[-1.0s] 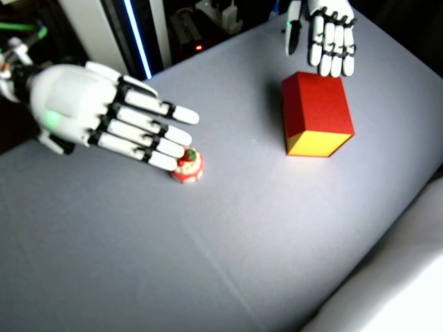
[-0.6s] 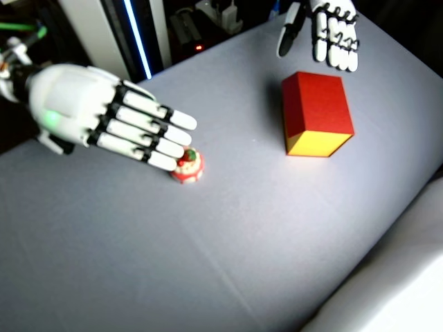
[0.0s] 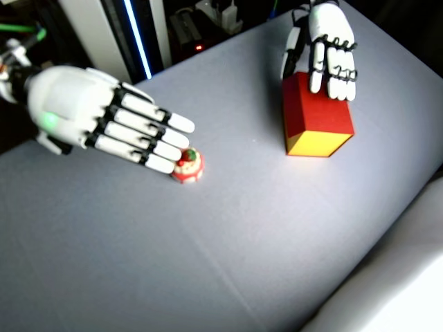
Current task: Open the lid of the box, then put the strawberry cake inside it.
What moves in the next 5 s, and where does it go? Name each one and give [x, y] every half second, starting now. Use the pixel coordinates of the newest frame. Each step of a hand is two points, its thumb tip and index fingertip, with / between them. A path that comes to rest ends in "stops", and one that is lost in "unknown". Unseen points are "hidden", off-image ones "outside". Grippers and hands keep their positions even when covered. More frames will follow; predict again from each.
red and yellow lidded box: [316, 115] [320, 116] [318, 118] [333, 115] [334, 118] [320, 125] stops
strawberry cake: [188, 165] [188, 165] [188, 165] [188, 165] [188, 165] [188, 165] [188, 163] hidden hidden hidden [323, 124]
left robot hand: [153, 102]/[193, 128] [153, 102]/[193, 128] [153, 103]/[192, 130] [153, 103]/[192, 131] [154, 104]/[192, 132] [159, 118]/[200, 144] [173, 147]/[217, 175] [202, 133]/[221, 149] [273, 111]/[291, 113] [296, 110]/[320, 110] [320, 108]/[348, 108]
right robot hand: [284, 79]/[314, 92] [291, 80]/[323, 98] [306, 62]/[352, 82] [349, 64]/[408, 76] [364, 65]/[428, 68] [337, 60]/[392, 57] [313, 46]/[350, 45] [310, 38]/[344, 39] [311, 37]/[350, 39] [306, 43]/[344, 47] [301, 48]/[338, 55]

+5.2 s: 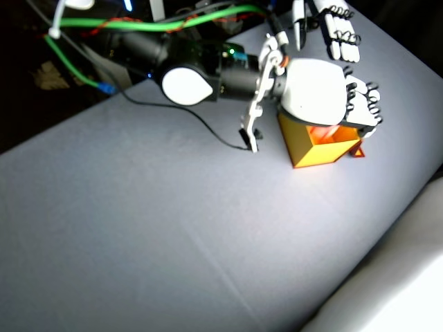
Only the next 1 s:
strawberry cake: [323, 124] [316, 123] [309, 122]
left robot hand: [329, 108]/[360, 107] [317, 90]/[349, 81] [306, 71]/[337, 55]
right robot hand: [299, 50]/[336, 59] [302, 48]/[341, 52] [305, 46]/[345, 46]

